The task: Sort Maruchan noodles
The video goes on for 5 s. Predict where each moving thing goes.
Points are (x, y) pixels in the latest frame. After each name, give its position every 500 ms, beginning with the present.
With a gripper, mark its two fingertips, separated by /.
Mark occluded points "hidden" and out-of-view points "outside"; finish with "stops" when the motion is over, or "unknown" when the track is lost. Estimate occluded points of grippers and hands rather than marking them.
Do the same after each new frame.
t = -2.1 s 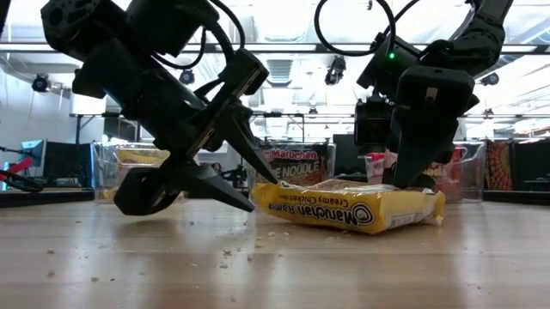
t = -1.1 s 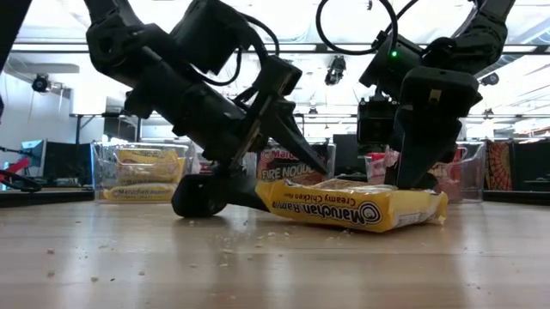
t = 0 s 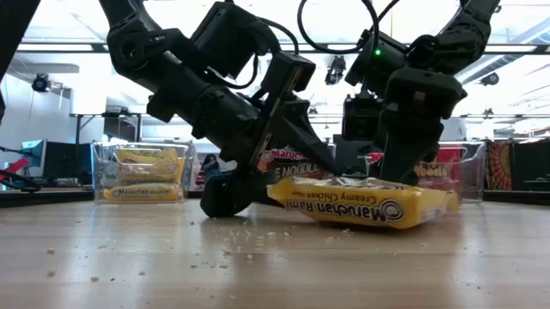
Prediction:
yellow Maruchan creamy chicken ramen packet: (364, 203) (376, 196) (382, 189) (385, 188) (387, 187) (389, 186) (392, 184) (391, 182) (384, 176) (354, 149) (318, 128)
robot's left gripper: (316, 212)/(339, 176) (327, 187)/(336, 171) (329, 170)/(336, 156) (331, 166)/(337, 152) (332, 165)/(338, 151) (335, 162)/(340, 148) (338, 157)/(344, 144) (338, 151)/(343, 138) (310, 148)/(313, 136) (250, 137)/(251, 128) (247, 110)/(246, 92)
robot's right gripper: (390, 217)/(384, 236) (400, 189)/(392, 209) (410, 144)/(401, 169) (409, 154)/(394, 182) (410, 148)/(388, 186) (400, 153)/(375, 192) (395, 161)/(380, 183) (399, 159)/(390, 179) (383, 161)/(379, 178) (333, 120)/(329, 137) (349, 124)/(343, 138)

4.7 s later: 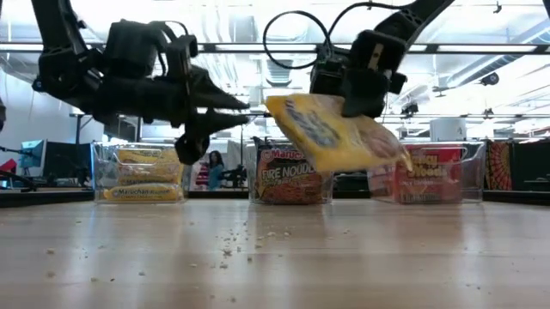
yellow Maruchan creamy chicken ramen packet: (336, 132) (306, 125) (273, 105) (241, 61) (226, 23) (225, 10) (228, 3) (230, 1) (231, 2) (221, 20) (191, 61)
robot's left gripper: (248, 122)/(248, 112) (246, 112)/(244, 89) (218, 114)/(216, 95) (198, 84)/(197, 67) (197, 59)/(199, 45) (207, 32)/(210, 20) (212, 10)/outside (214, 6)/outside (215, 6)/outside (214, 13)/(216, 6) (202, 60)/(206, 55)
robot's right gripper: (342, 117)/(336, 133) (325, 121)/(321, 133) (291, 91)/(289, 100) (254, 49)/(254, 56) (248, 13)/(248, 21) (250, 0)/(248, 8) outside/(247, 1) outside outside/(247, 3) (283, 12)/(278, 31) (292, 36)/(289, 54)

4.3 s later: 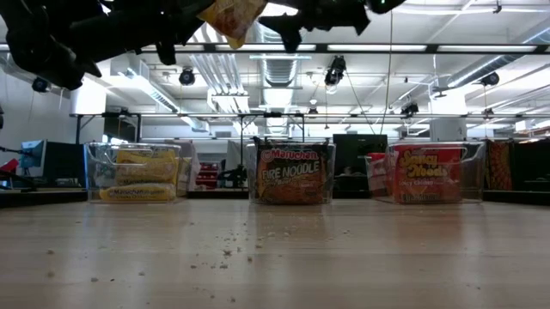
yellow Maruchan creamy chicken ramen packet: (233, 4) (203, 45) (173, 85) (149, 121) (143, 137) (145, 146) (147, 154) (139, 163) (136, 171) (134, 177) (133, 182)
robot's left gripper: (214, 7)/outside (209, 42)/(213, 37) (179, 82)/(184, 79) (135, 110)/(140, 108) (129, 124)/(135, 123) (132, 130)/(138, 129) (141, 136)/(147, 135) (129, 148)/(136, 147) (122, 151)/(135, 151) (123, 136)/(138, 137) (132, 120)/(146, 116)
robot's right gripper: outside/(259, 17) (292, 32)/(288, 50) (295, 41)/(291, 57) (297, 44)/(292, 61) (297, 45)/(292, 61) (297, 45)/(292, 60) (297, 46)/(292, 62) (301, 57)/(295, 72) (301, 57)/(296, 73) (301, 58)/(296, 74) (317, 62)/(314, 75)

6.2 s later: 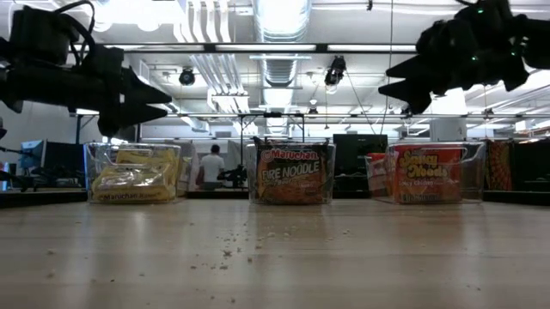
robot's left gripper: (167, 113)/(171, 101) (168, 123)/(172, 111) (168, 133)/(173, 122) (168, 119)/(172, 107) (159, 82)/(161, 66) (146, 54)/(144, 36) stops
robot's right gripper: (385, 75)/(378, 90) (405, 87)/(396, 102) (405, 95)/(396, 109) (408, 85)/(398, 99) (427, 40)/(413, 55) (444, 14)/(429, 29) (447, 10)/(431, 26) (438, 22)/(424, 37) stops

